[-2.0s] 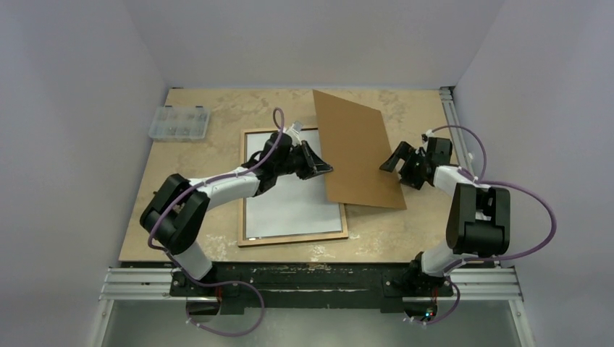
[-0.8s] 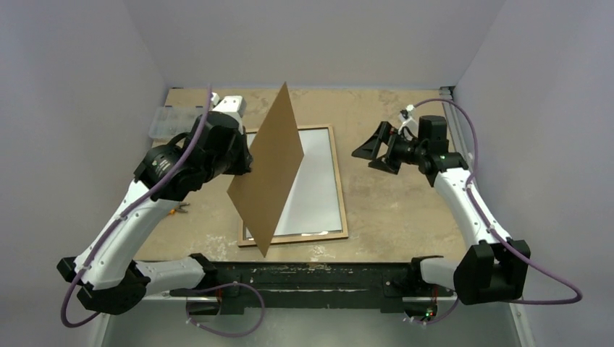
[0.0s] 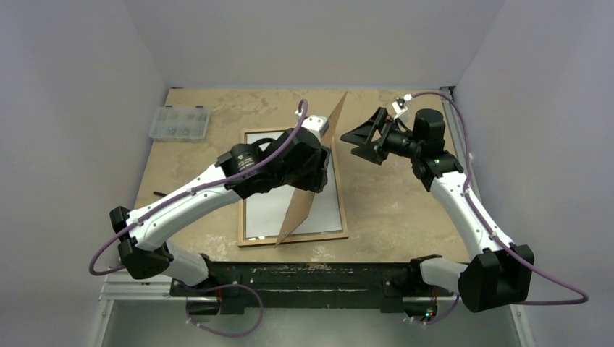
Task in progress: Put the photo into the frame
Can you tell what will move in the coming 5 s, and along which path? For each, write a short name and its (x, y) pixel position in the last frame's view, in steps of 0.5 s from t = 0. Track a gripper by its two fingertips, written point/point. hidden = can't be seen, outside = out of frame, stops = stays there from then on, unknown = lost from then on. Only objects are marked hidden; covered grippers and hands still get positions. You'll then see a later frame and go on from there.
brown backing board: (313, 174) (319, 183) (313, 187) (315, 180) (322, 173) (322, 173) (331, 176) (335, 181) (334, 169) (325, 173) (323, 174)
wooden picture frame: (292, 185) (292, 185) (292, 185) (292, 185) (292, 185) (295, 183) (318, 185) stops
robot's left gripper: (310, 175)/(325, 180) (313, 179)/(336, 188) (279, 175)/(302, 177) (242, 189)/(264, 184) (232, 211)/(248, 204) (246, 213)/(248, 212) (269, 213)/(272, 212) (266, 214)/(286, 211) (262, 215)/(276, 209) (267, 214)/(278, 208) (265, 206)/(279, 198)
robot's right gripper: (343, 138)/(351, 150) (332, 151)/(341, 162) (341, 171)/(341, 171) (343, 162)/(343, 162) (353, 155)/(353, 155) (353, 156)/(353, 156) (361, 158)/(361, 158) (363, 163)/(363, 163) (360, 149)/(360, 149) (351, 155)/(351, 155) (348, 156)/(348, 156)

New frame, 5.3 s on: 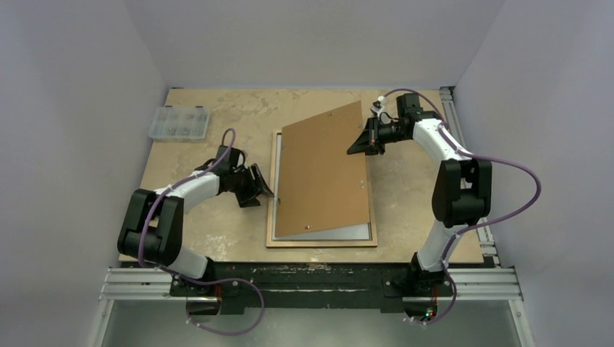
brown backing board: (322, 173) (319, 178) (318, 180) (316, 185) (317, 188) (320, 188) (320, 189) (320, 189) (315, 191) (310, 193) (310, 193)
wooden picture frame: (321, 187) (321, 188) (320, 188) (317, 188) (317, 188) (320, 188) (320, 189) (320, 189) (315, 191) (310, 193) (310, 193)
robot's left gripper: (261, 203)/(272, 196) (265, 198)/(271, 194) (265, 197)/(271, 194) (251, 202)/(265, 195) (245, 207)/(261, 200) (244, 209)/(260, 202) (248, 214)/(265, 207) (266, 212)/(280, 205) (259, 222)/(273, 216) (256, 217)/(270, 212) (262, 213)/(262, 213)
robot's right gripper: (348, 152)/(348, 152) (345, 159)/(345, 159) (344, 162)/(344, 162) (334, 171)/(351, 180) (333, 177)/(355, 180) (339, 177)/(362, 178) (344, 163)/(368, 165) (355, 184)/(376, 190) (341, 196)/(360, 198) stops

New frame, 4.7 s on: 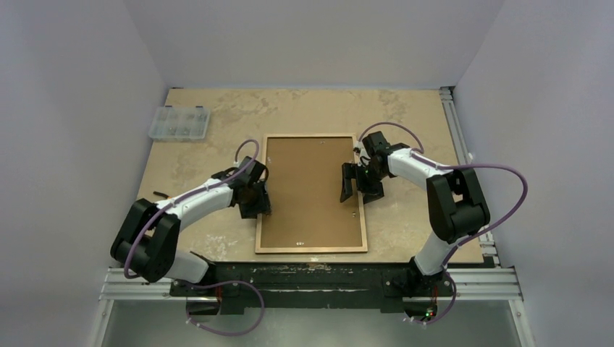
brown backing board: (310, 193) (310, 193) (304, 193) (302, 193) (302, 193) (302, 193) (297, 192) (295, 192) (301, 193) (314, 201) (317, 206)
wooden picture frame: (310, 193) (310, 193) (304, 193) (302, 193) (302, 193) (302, 193) (297, 192) (295, 192) (301, 193) (314, 201) (317, 206)
robot's left gripper: (258, 216)/(269, 213) (261, 213)/(262, 213) (253, 213)/(273, 207) (253, 215)/(272, 209) (253, 215)/(272, 209) (249, 212)/(268, 204) (247, 198)/(266, 190) (242, 184)/(261, 177) (249, 198)/(267, 192) (266, 216)/(284, 211) (264, 217)/(284, 210)
robot's right gripper: (341, 201)/(360, 202) (341, 201)/(360, 203) (334, 208)/(354, 206) (334, 216)/(353, 211) (349, 213)/(351, 213) (339, 212)/(356, 209) (336, 196)/(356, 197) (333, 194)/(354, 196) (330, 192)/(350, 195) (343, 202)/(364, 204) (344, 180)/(367, 183)

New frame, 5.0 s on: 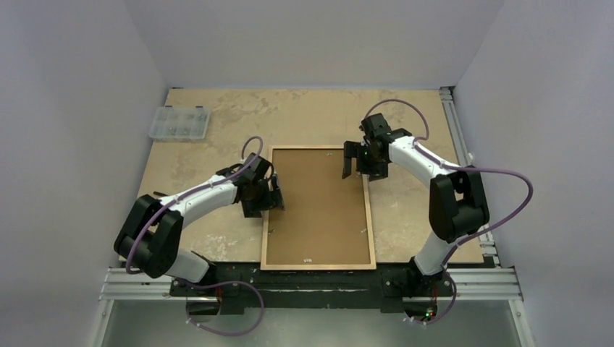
robot's left gripper: (263, 215)/(283, 208) (258, 211)/(278, 206) (258, 211)/(277, 205) (255, 191)/(275, 184) (261, 176)/(278, 172) (269, 173)/(271, 173) (261, 180)/(278, 177) (262, 205)/(281, 197) (275, 194)/(293, 187) (285, 166)/(305, 161) (249, 214)/(269, 206)
robot's right gripper: (344, 176)/(368, 179) (352, 174)/(368, 176) (361, 173)/(363, 173) (349, 169)/(371, 172) (347, 172)/(369, 175) (346, 172)/(367, 176) (346, 174)/(367, 177) (349, 189)/(371, 193) (348, 212)/(371, 213) (334, 236)/(356, 235) (320, 221)/(341, 220)

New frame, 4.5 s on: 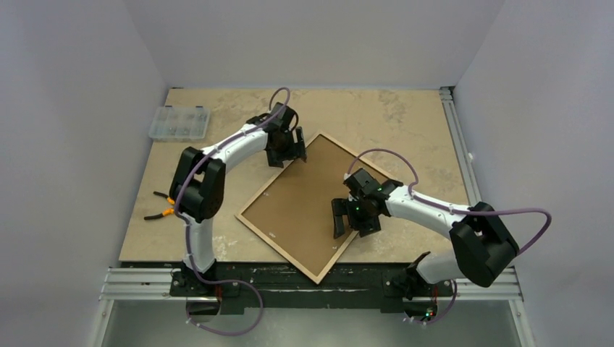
brown backing board: (318, 205) (315, 201) (316, 197) (320, 193) (321, 191) (330, 186) (334, 184) (331, 185) (327, 190) (317, 201) (316, 202)
wooden picture frame: (318, 205) (315, 201) (316, 197) (320, 193) (321, 191) (330, 186) (334, 184) (331, 185) (327, 190) (317, 201) (316, 202)
robot's left gripper: (285, 166)/(305, 161) (251, 209)/(271, 201) (247, 235)/(264, 226) (249, 223)/(266, 212) (258, 210)/(262, 207) (263, 185)/(266, 184) (253, 192)/(271, 184) (265, 211)/(280, 198) (265, 210)/(281, 197) (240, 227)/(262, 216) (237, 227)/(260, 216)
robot's right gripper: (335, 236)/(357, 235) (320, 221)/(341, 220) (318, 216)/(339, 214) (321, 210)/(342, 210) (330, 198)/(351, 201) (358, 180)/(379, 188) (392, 168)/(413, 182) (387, 164)/(406, 178) (377, 184)/(396, 196) (368, 201)/(388, 212) (365, 196)/(388, 203)

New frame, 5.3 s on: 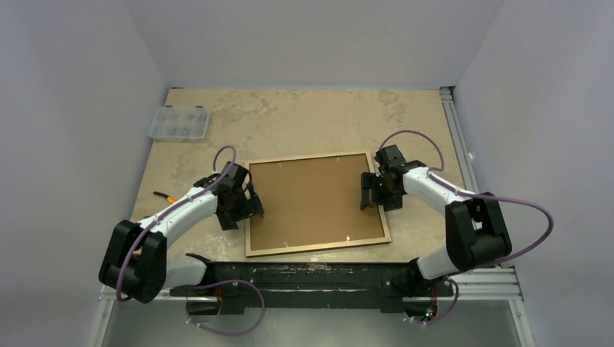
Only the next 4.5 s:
brown backing board: (316, 202) (314, 201) (312, 200) (312, 197) (312, 194) (316, 194) (320, 194) (323, 194) stops
wooden picture frame: (316, 202) (314, 201) (312, 200) (312, 197) (312, 194) (316, 194) (320, 194) (323, 194) stops
robot's left gripper: (239, 226)/(261, 216) (239, 225)/(261, 215) (238, 225)/(260, 214) (239, 224)/(261, 214) (241, 222)/(263, 212) (252, 220)/(273, 212) (252, 220)/(273, 212) (256, 222)/(276, 214) (259, 209)/(282, 200) (258, 192)/(277, 185)
robot's right gripper: (362, 207)/(382, 209) (372, 205)/(377, 206) (361, 201)/(381, 203) (371, 199)/(375, 199) (374, 198)/(374, 198) (371, 193)/(390, 197) (383, 201)/(384, 201) (369, 196)/(393, 201) (370, 186)/(395, 193) (367, 187)/(391, 195)

